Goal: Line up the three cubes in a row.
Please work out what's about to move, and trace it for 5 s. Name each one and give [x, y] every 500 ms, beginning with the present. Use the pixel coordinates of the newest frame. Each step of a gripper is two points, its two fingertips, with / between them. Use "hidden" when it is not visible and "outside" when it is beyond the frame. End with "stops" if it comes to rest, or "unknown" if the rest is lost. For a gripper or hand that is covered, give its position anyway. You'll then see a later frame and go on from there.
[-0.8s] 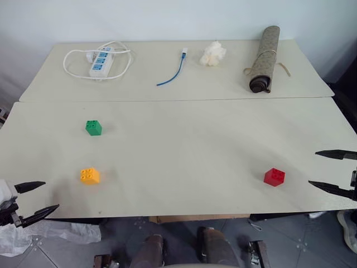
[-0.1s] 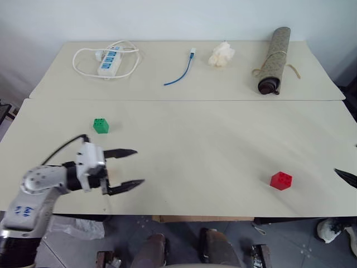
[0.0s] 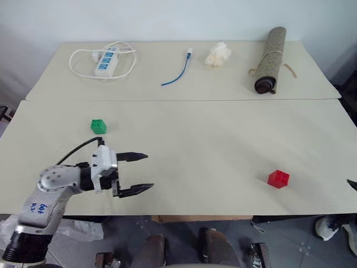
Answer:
red cube: [278, 179] [276, 177] [278, 178] [264, 170] [220, 155] [204, 156] [201, 157] [204, 157] [202, 157] stops
left gripper: [148, 156]/[155, 184] [157, 159]/[161, 188] [156, 160]/[161, 190] [151, 160]/[157, 189] [144, 161]/[153, 188] [141, 162]/[151, 189] [81, 137]/[106, 157] [27, 179]/[56, 181] [54, 133]/[81, 131] [80, 128]/[104, 127] [88, 120]/[103, 121]
right gripper: [356, 154]/[346, 179] [305, 163]/[296, 187] [281, 167]/[273, 187] [263, 163]/[256, 178] [219, 148]/[215, 163] [200, 147]/[200, 167] [206, 136]/[208, 164] [221, 131]/[216, 160] [214, 138]/[209, 168] [204, 137]/[201, 168] [206, 140]/[204, 171]

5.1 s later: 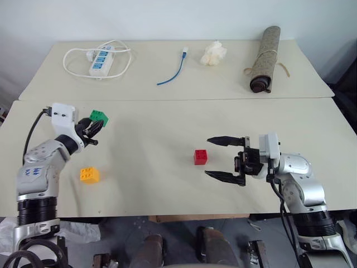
green cube: [99, 118] [153, 155] [169, 158] [170, 157] [171, 157] [171, 158] [171, 158] [170, 158] [168, 159] [168, 157] [163, 159]
yellow cube: [90, 175] [92, 174] [95, 173] [95, 172] [95, 172] [94, 172] [92, 172] [93, 173] [132, 156] [136, 154] [129, 156]
left gripper: [90, 118]/[103, 120] [149, 147]/[152, 161] [167, 150]/[169, 162] [153, 150]/[156, 169] [73, 186]/[92, 196] [37, 201]/[63, 206] [63, 184]/[84, 185] [86, 169]/[103, 168] [136, 149]/[139, 162] [140, 146]/[142, 159] [113, 146]/[116, 171]
right gripper: [206, 140]/[204, 171] [234, 142]/[229, 171] [234, 151]/[228, 180] [230, 156]/[225, 186] [204, 154]/[205, 189] [189, 153]/[193, 191] [192, 156]/[195, 193] [195, 158]/[197, 194] [227, 149]/[224, 179] [233, 159]/[227, 189] [223, 144]/[219, 176]

